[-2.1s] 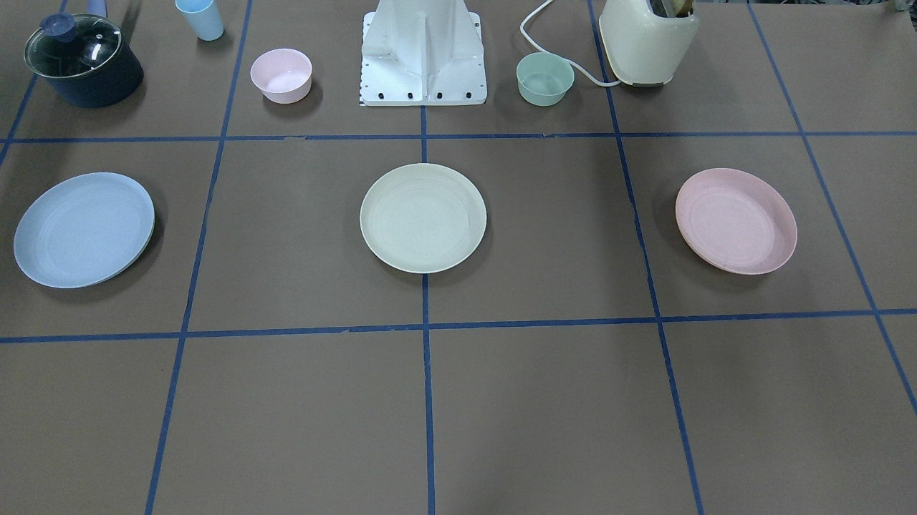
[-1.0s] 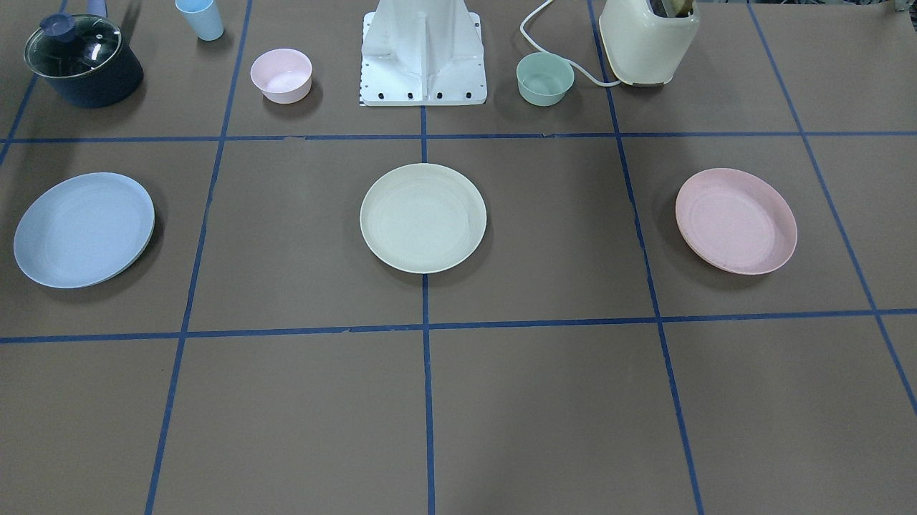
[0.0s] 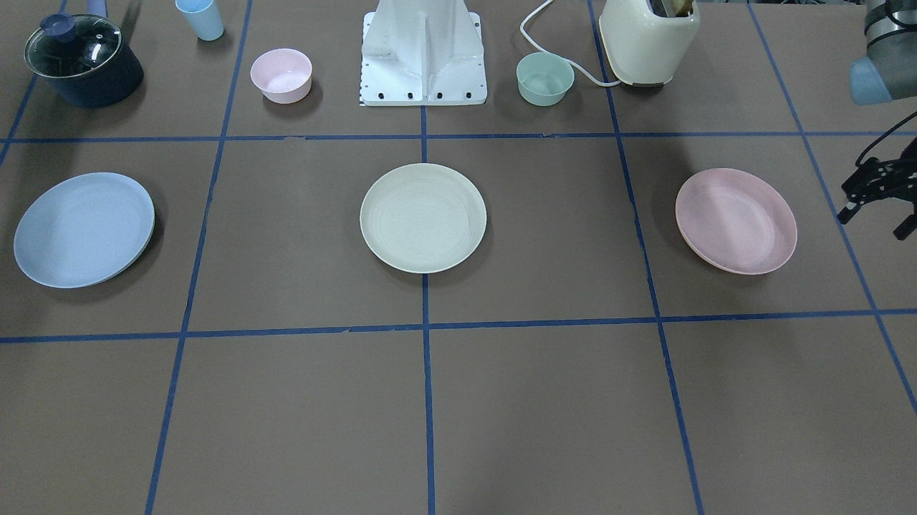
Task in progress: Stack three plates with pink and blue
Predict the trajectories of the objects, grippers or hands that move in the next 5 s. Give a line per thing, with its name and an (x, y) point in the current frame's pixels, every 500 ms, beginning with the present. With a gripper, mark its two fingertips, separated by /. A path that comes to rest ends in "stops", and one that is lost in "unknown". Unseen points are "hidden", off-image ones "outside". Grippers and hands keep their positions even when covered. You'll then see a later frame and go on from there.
pink plate: (736, 220) (736, 220) (736, 220) (712, 210) (687, 200) (643, 193) (517, 200) (461, 198) (424, 199) (423, 209) (423, 215)
robot's left gripper: (900, 238)/(846, 222) (831, 238)/(791, 230) (807, 234)/(775, 229) (789, 231)/(779, 229) (768, 220)/(767, 220) (725, 199)/(723, 198) (591, 200)/(590, 200) (504, 200)/(503, 200) (490, 194)/(482, 193) (556, 201)/(509, 189) (724, 209)/(668, 188)

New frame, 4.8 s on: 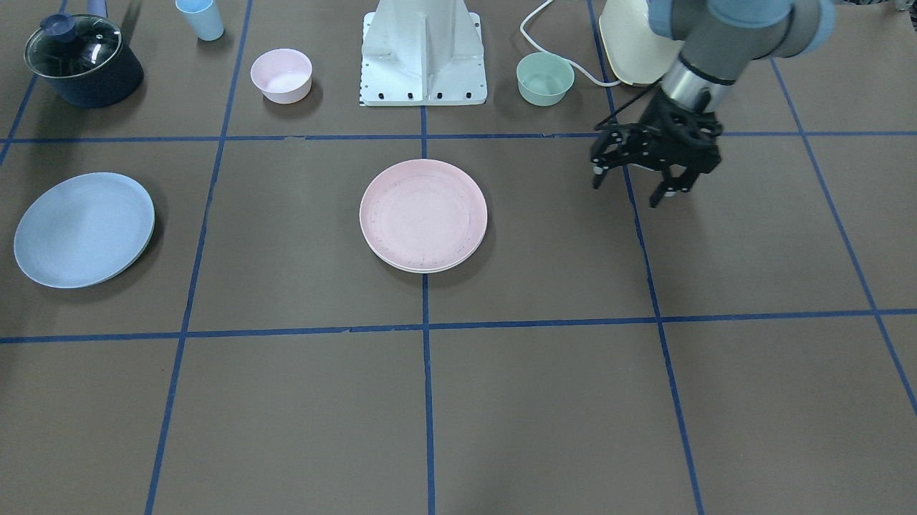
blue plate: (85, 229) (85, 229) (85, 229) (125, 227) (181, 225) (237, 223) (311, 214) (397, 202) (427, 201) (425, 207) (423, 213)
robot's left gripper: (656, 204)/(604, 186) (796, 207)/(736, 186) (810, 205)/(749, 184) (810, 205)/(749, 184) (810, 206)/(750, 185) (823, 203)/(762, 183) (850, 201)/(786, 183) (853, 202)/(788, 183) (851, 202)/(787, 183) (849, 197)/(787, 179) outside/(858, 173)
robot's right gripper: outside (26, 207)/outside (45, 215)/(7, 222) (33, 221)/(20, 223) (46, 218)/(43, 219) (118, 224)/(116, 224) (271, 216)/(268, 216) (357, 196)/(355, 197) (365, 197)/(357, 199) (369, 199)/(321, 205) (260, 225)/(198, 236)

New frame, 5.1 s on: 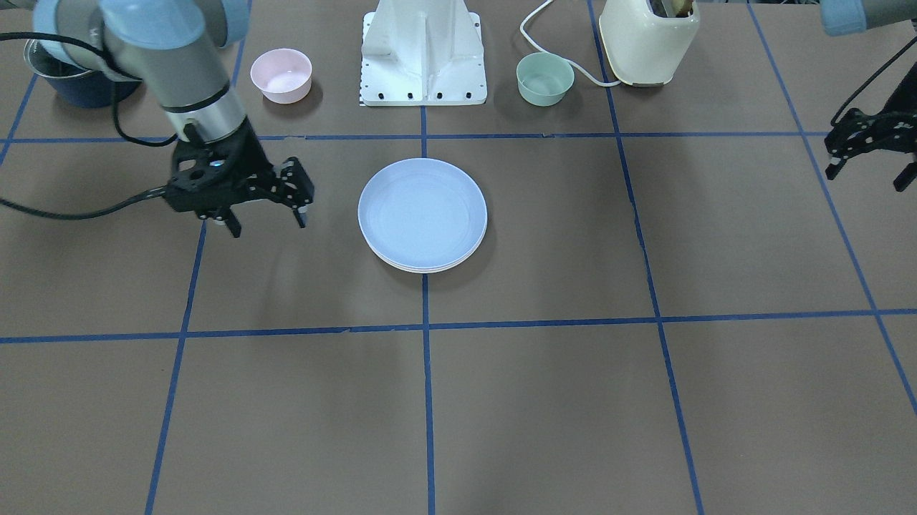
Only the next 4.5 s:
robot's left gripper: outside/(880, 169) outside outside outside stops
robot's right gripper: (228, 228)/(163, 241) (45, 217)/outside outside outside outside outside outside outside stops

